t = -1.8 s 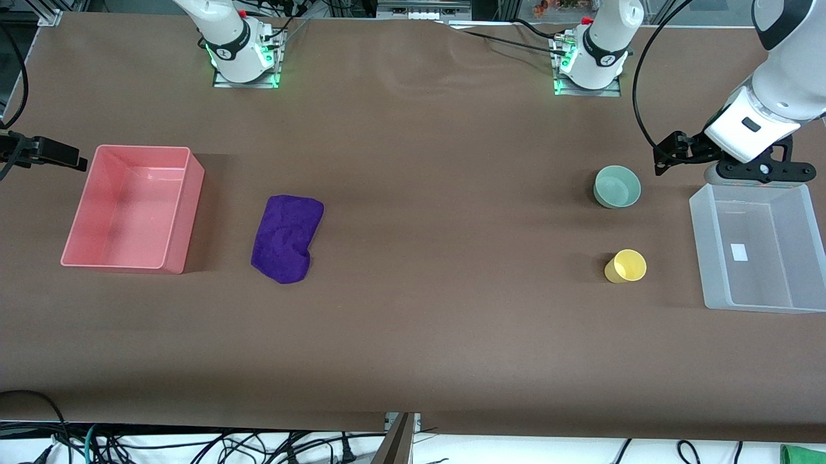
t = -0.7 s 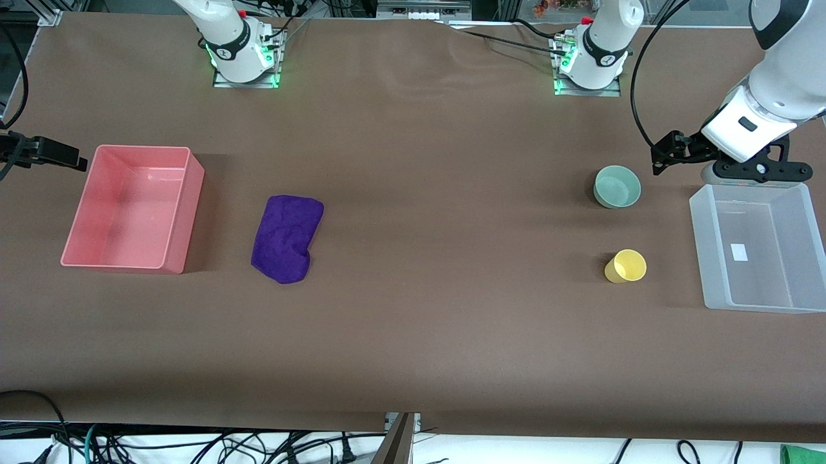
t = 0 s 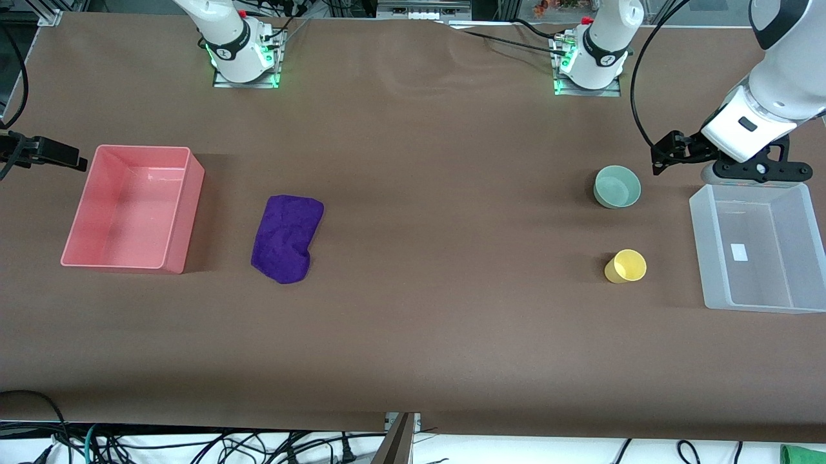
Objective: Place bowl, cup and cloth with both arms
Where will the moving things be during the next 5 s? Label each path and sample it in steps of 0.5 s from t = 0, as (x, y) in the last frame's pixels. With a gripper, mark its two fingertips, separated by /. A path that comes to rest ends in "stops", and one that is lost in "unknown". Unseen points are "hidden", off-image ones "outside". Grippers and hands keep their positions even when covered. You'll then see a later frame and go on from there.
robot's left gripper: (657, 170)/(706, 173) (657, 170)/(706, 172) (656, 166)/(705, 169) (655, 165)/(704, 167) (655, 164)/(705, 167) (655, 164)/(705, 167) (655, 162)/(704, 164) (640, 158)/(686, 160) (626, 180)/(664, 190) (618, 193)/(648, 211) (615, 187)/(639, 205)
robot's right gripper: (33, 163)/(83, 166) (33, 163)/(83, 166) (34, 163)/(84, 166) (35, 164)/(86, 167) (35, 165)/(85, 167) (33, 167)/(84, 170) (38, 171)/(89, 174) (86, 187)/(137, 185) (177, 217)/(217, 215) (229, 225)/(264, 227) (258, 236)/(290, 238)

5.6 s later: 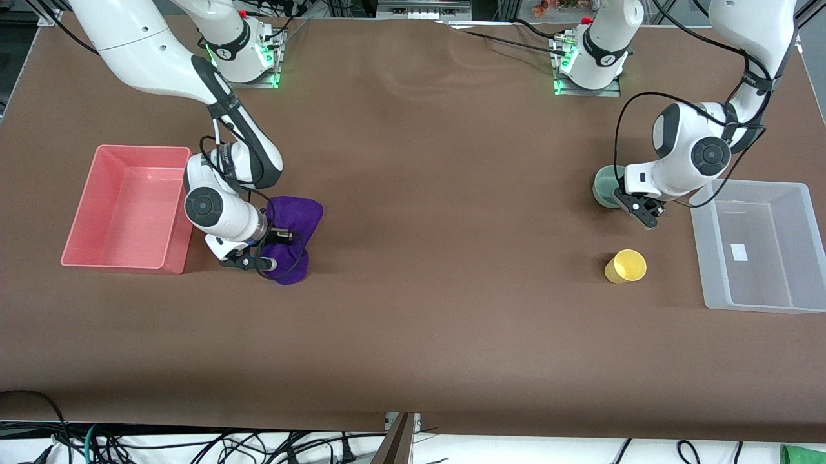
purple cloth: (288, 237) (268, 237) (229, 231) (145, 208) (118, 203) (121, 208) (147, 221) (154, 226) stops
green bowl: (617, 187) (638, 191) (671, 196) (730, 210) (739, 233) (745, 246) (746, 246) (746, 246) hidden hidden hidden
robot's left gripper: (624, 200)/(630, 206) (639, 210)/(639, 211) (685, 211)/(685, 212) (767, 226)/(768, 227) (776, 253)/(777, 254) (766, 257)/(781, 269) (746, 237)/(782, 263) (656, 254)/(688, 269) (631, 263)/(661, 274) (631, 269)/(637, 272) (639, 270)/(640, 270)
robot's right gripper: (271, 240)/(288, 242) (276, 242)/(278, 242) (208, 225)/(211, 224) (114, 199)/(116, 199) (73, 189)/(75, 189) (98, 205)/(100, 205) (135, 215)/(138, 215) (105, 218)/(135, 215) (87, 212)/(132, 202) (65, 172)/(116, 168) (35, 171)/(91, 169)

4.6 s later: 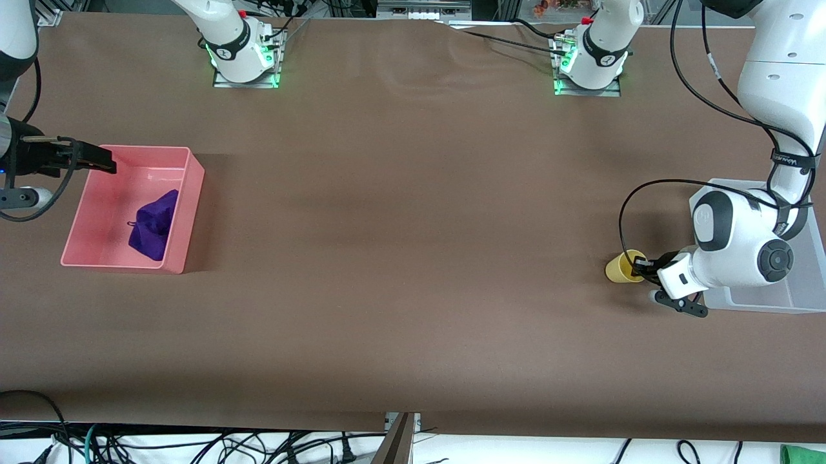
yellow cup: (626, 267) (659, 259) (735, 240) (764, 237) (751, 241) stops
robot's left gripper: (633, 271)/(635, 272) (646, 267)/(647, 268) (733, 248)/(735, 249) (793, 247)/(794, 248) (761, 247)/(764, 249) (758, 231)/(783, 251) (751, 211)/(790, 233) (718, 191)/(764, 211) (690, 179)/(741, 187) (681, 160)/(732, 165) unknown
robot's right gripper: (60, 172)/(112, 168) (28, 172)/(86, 170) (32, 173)/(90, 171) (37, 168)/(94, 166) stops

